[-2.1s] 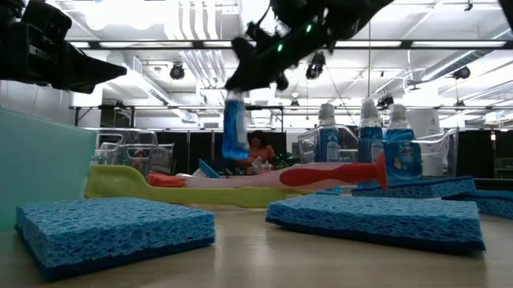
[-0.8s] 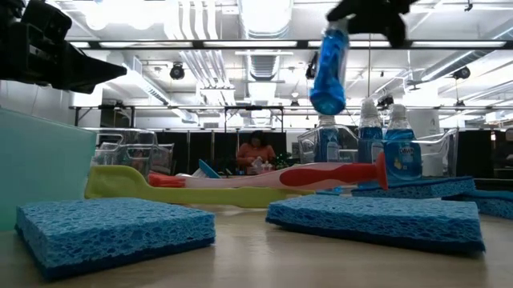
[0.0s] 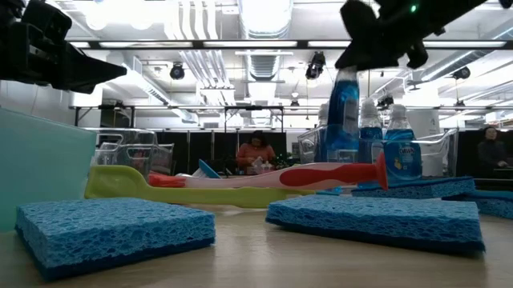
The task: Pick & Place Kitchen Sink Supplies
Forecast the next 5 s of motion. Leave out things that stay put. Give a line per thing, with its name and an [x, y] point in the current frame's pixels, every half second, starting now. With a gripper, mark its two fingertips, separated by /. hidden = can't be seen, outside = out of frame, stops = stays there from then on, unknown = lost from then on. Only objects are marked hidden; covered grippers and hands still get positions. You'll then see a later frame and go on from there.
blue dish soap bottle: [344, 113] [341, 140] [341, 147] stops
robot's right gripper: [338, 66]/[347, 69] [331, 97]/[342, 98] [330, 106]/[342, 107] [325, 88]/[339, 89] [321, 64]/[324, 66] [320, 56]/[320, 56] [320, 21]/[320, 21] outside [403, 16]/[403, 16] [416, 40]/[416, 40] [417, 51]/[417, 51]

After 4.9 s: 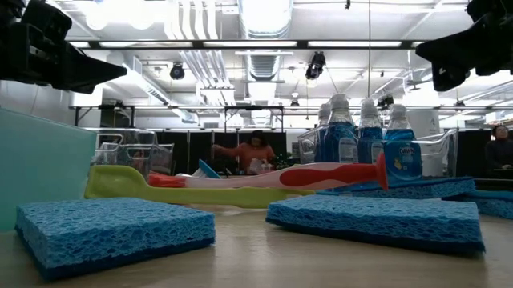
blue dish brush: [253, 183] [253, 183] [253, 183] [253, 183] [253, 183] [253, 183] [253, 183] [253, 183] [255, 182] [259, 152] [239, 111]
robot's left gripper: [122, 82]/[122, 81] [122, 81]/[122, 81] [121, 16]/[121, 16] [133, 9]/[131, 2] [184, 62]/[185, 37] [215, 93]/[220, 88] [218, 148]/[222, 150] [214, 173]/[217, 179] [215, 176]/[217, 178] [217, 170]/[217, 171] [206, 134]/[206, 134]

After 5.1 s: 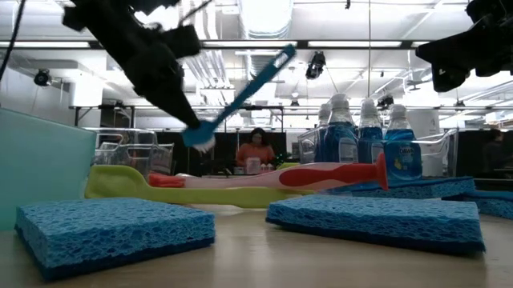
blue dish brush: [233, 103] [185, 88] [144, 81] [130, 109] [126, 126] [126, 129] [125, 143] [124, 162] stops
robot's left gripper: [198, 123]/[198, 123] [153, 78]/[154, 78] [110, 88]/[112, 88] [93, 118]/[95, 118] [93, 127]/[97, 127] [94, 133]/[97, 133] [91, 134]/[99, 134] [93, 128]/[109, 127] [164, 82]/[172, 71] [193, 93]/[192, 80] [202, 107]/[195, 100]

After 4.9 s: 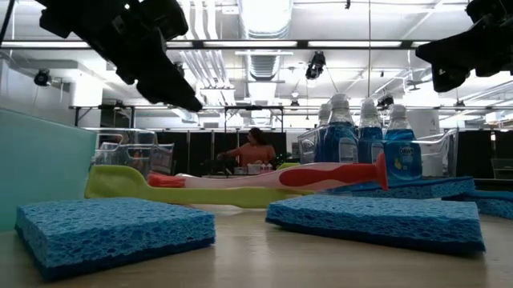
red and pink dish brush: [269, 177] [269, 177] [269, 177] [269, 179] [267, 185] [266, 189] [267, 189] [267, 189] [264, 189] [255, 185] [239, 176]
robot's left gripper: [199, 106]/[195, 96] [196, 123]/[186, 119] [220, 125]/[214, 119] [225, 173]/[219, 175] [225, 188]/[223, 191] [230, 184]/[230, 184] [234, 169]/[234, 169] [230, 187]/[226, 189] [229, 193]/[228, 195] [232, 191]/[231, 192] [215, 182]/[214, 184]

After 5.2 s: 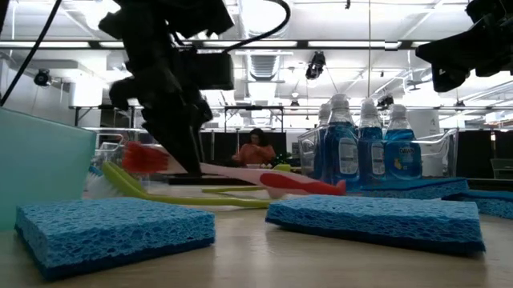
red and pink dish brush: [233, 172] [195, 132] [157, 92] [120, 104] [110, 118] [110, 125] [111, 130] [111, 142] [114, 154] [115, 170] [115, 170]
green round-headed brush: [249, 183] [241, 183] [232, 183] stops
robot's left gripper: [201, 171]/[199, 172] [168, 121]/[167, 122] [150, 89]/[152, 91] [115, 97]/[120, 98] [107, 115]/[112, 116] [106, 122]/[112, 123] [105, 126]/[111, 127] [101, 136]/[106, 138] [100, 139]/[107, 141] [105, 129]/[119, 134] [185, 93]/[193, 90]

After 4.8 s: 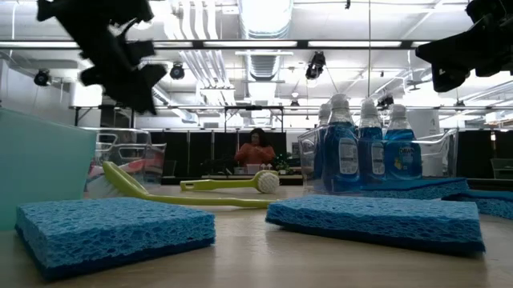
green round-headed brush: [232, 183] [232, 183] [232, 183] [232, 183] [228, 180] [209, 145] [156, 97] [114, 128] [113, 162] [114, 168] [114, 168]
robot's left gripper: [142, 107]/[154, 109] [207, 106]/[210, 104] [232, 146]/[234, 150] [236, 181]/[237, 188] [236, 184]/[236, 185] [232, 149]/[233, 150] [166, 87]/[167, 87] [133, 122]/[134, 122] [127, 143]/[130, 144] [191, 90]/[194, 88] [197, 110]/[192, 101]

